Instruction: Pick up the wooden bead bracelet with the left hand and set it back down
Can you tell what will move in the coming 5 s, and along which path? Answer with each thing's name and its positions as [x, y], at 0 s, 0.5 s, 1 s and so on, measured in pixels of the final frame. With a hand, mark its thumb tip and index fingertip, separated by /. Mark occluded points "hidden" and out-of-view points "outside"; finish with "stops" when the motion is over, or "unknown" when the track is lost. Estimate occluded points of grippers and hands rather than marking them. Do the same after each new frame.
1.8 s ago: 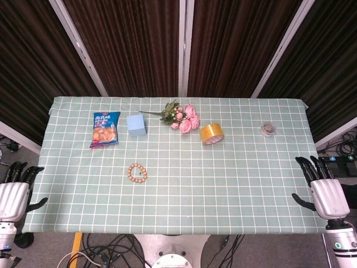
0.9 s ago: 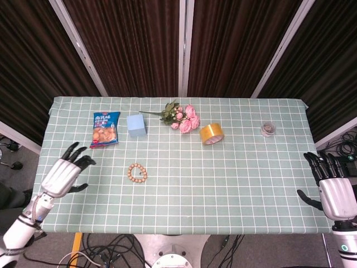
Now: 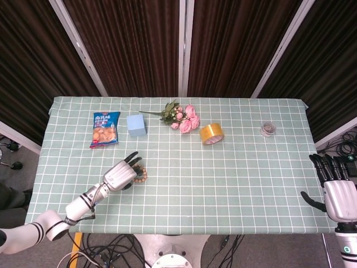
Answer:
wooden bead bracelet: [137, 173] [137, 173] [138, 173] [137, 172] [136, 172] [136, 169] [140, 164] [141, 159] [135, 155] [131, 155] [134, 159]
left robot hand: [132, 184]/[141, 175] [133, 181]/[140, 174] [134, 180]/[139, 174] [134, 179]/[138, 173] [135, 178]/[136, 173] [136, 171]/[135, 167] [140, 163]/[136, 159] [147, 158]/[139, 156] [146, 156]/[137, 154] [143, 155]/[134, 154] [142, 158]/[136, 157]
right robot hand: [302, 193]/[310, 155] [303, 193]/[312, 156] [304, 192]/[314, 156] [305, 192]/[315, 156] [305, 193]/[316, 156] [305, 193]/[315, 157] [305, 194]/[316, 157] [306, 194]/[318, 158] stops

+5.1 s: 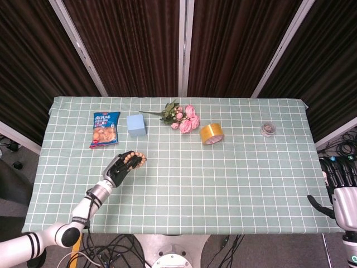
wooden bead bracelet: [135, 160] [136, 164] [138, 167] [138, 168] [139, 168] [144, 167] [147, 167] [149, 165] [146, 161] [145, 159] [148, 171]
left robot hand: [141, 159]/[136, 157] [142, 163]/[138, 160] [134, 177]/[144, 162] [134, 177]/[143, 161] [135, 177]/[143, 162] [139, 176]/[146, 161] [143, 176]/[147, 161] [146, 175]/[148, 160] [147, 173]/[147, 159] [148, 168]/[148, 159] [126, 160]/[130, 148]

